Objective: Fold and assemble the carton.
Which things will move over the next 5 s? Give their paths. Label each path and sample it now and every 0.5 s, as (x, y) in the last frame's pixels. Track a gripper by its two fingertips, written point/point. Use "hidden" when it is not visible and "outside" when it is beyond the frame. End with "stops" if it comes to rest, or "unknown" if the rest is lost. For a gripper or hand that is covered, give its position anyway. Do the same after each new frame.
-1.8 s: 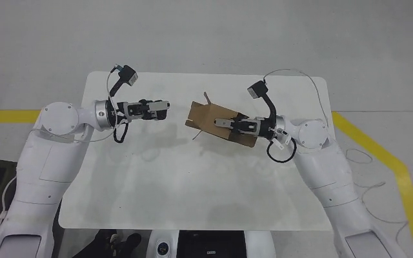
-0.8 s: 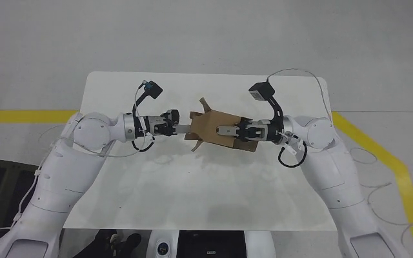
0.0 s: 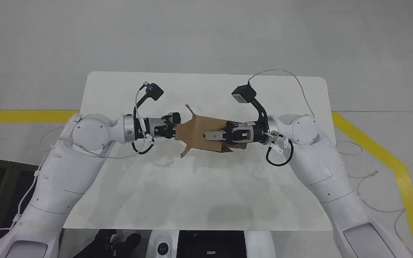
brown cardboard carton: (209, 134) (214, 122) (214, 125) (213, 127) (210, 127) (207, 128) (207, 130) (206, 132) (206, 133) (209, 130) (212, 128)
robot's left gripper: (180, 120)/(193, 132) (177, 119)/(191, 130) (180, 130)/(193, 141) (176, 120)/(189, 127) (179, 123)/(191, 132) (180, 124)/(192, 134) (165, 103)/(178, 106) (175, 112)/(188, 119) (176, 116)/(189, 124) (177, 117)/(189, 125) (167, 110)/(179, 113)
robot's right gripper: (203, 136)/(203, 136) (210, 123)/(210, 123) (214, 115)/(214, 115) (206, 130)/(206, 130) (202, 130)/(202, 130) (201, 129)/(201, 129) (201, 140)/(201, 140) (199, 140)/(199, 140) (199, 136)/(199, 136) (198, 138)/(198, 137) (208, 127)/(208, 127)

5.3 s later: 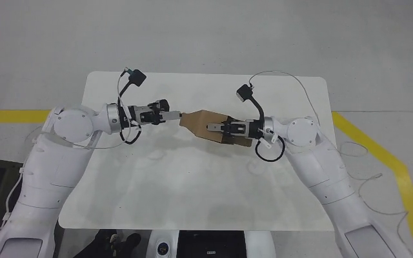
brown cardboard carton: (214, 126) (211, 127) (211, 128) (209, 127) (208, 127) (208, 130) (208, 132) (208, 132) (209, 133) (210, 134) (210, 136)
robot's left gripper: (168, 108)/(180, 115) (164, 104)/(184, 117) (166, 106)/(185, 117) (172, 111)/(188, 123) (177, 116)/(190, 126) (179, 117)/(189, 124) (185, 120)/(192, 129) (186, 120)/(193, 130) (188, 121)/(196, 130) (183, 116)/(190, 124) (170, 104)/(179, 119)
robot's right gripper: (206, 127)/(206, 127) (204, 128)/(204, 128) (201, 129)/(201, 129) (198, 127)/(198, 127) (197, 127)/(197, 127) (199, 129)/(198, 129) (197, 133)/(197, 133) (197, 134)/(197, 134) (199, 134)/(199, 134) (201, 132)/(201, 132) (200, 137)/(200, 138)

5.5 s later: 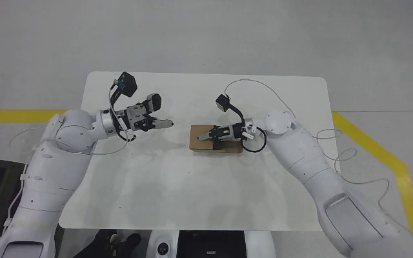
brown cardboard carton: (211, 139) (212, 138) (212, 138) (212, 138) (212, 138) (212, 138) (210, 137) (206, 137) (203, 137) stops
robot's left gripper: (160, 99)/(172, 125) (157, 101)/(169, 136) (170, 110)/(179, 152) (182, 119)/(186, 162) (193, 120)/(195, 162) (197, 114)/(202, 154) (196, 115)/(202, 154) (195, 115)/(199, 154) stops
robot's right gripper: (197, 138)/(197, 138) (199, 133)/(205, 138) (210, 131)/(215, 134) (224, 134)/(224, 134) (230, 131)/(230, 131) (229, 153)/(229, 153) (221, 145)/(221, 145) (212, 144)/(212, 144) (206, 142)/(206, 142) (205, 143)/(205, 143) (200, 143)/(200, 143)

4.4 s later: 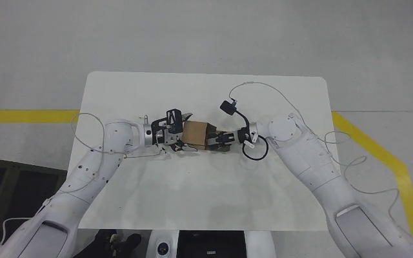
robot's right gripper: (206, 143)/(206, 143) (201, 143)/(201, 143) (211, 142)/(212, 142) (220, 135)/(220, 135) (211, 143)/(211, 143) (201, 143)/(201, 143) (195, 143)/(195, 143) (196, 141)/(197, 141) (211, 139)/(211, 139) (226, 150)/(232, 152) (225, 145)/(230, 147)

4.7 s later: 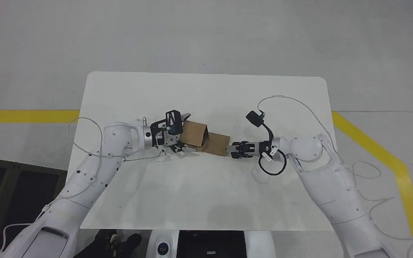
robot's left gripper: (189, 114)/(196, 152) (189, 115)/(196, 152) (189, 115)/(195, 153) (188, 115)/(194, 153) (188, 115)/(194, 153) (187, 115)/(194, 153) (187, 115)/(194, 153) (187, 116)/(194, 154) (187, 116)/(193, 154) (184, 112)/(191, 150) (174, 103)/(184, 141)
robot's right gripper: (225, 149)/(230, 150) (220, 145)/(226, 147) (213, 142)/(218, 143) (210, 139)/(213, 140) (209, 136)/(210, 137) (206, 136)/(209, 137) (205, 138)/(207, 138) (200, 139)/(201, 139) (199, 137)/(202, 137) (209, 135)/(212, 135) (228, 126)/(237, 117)

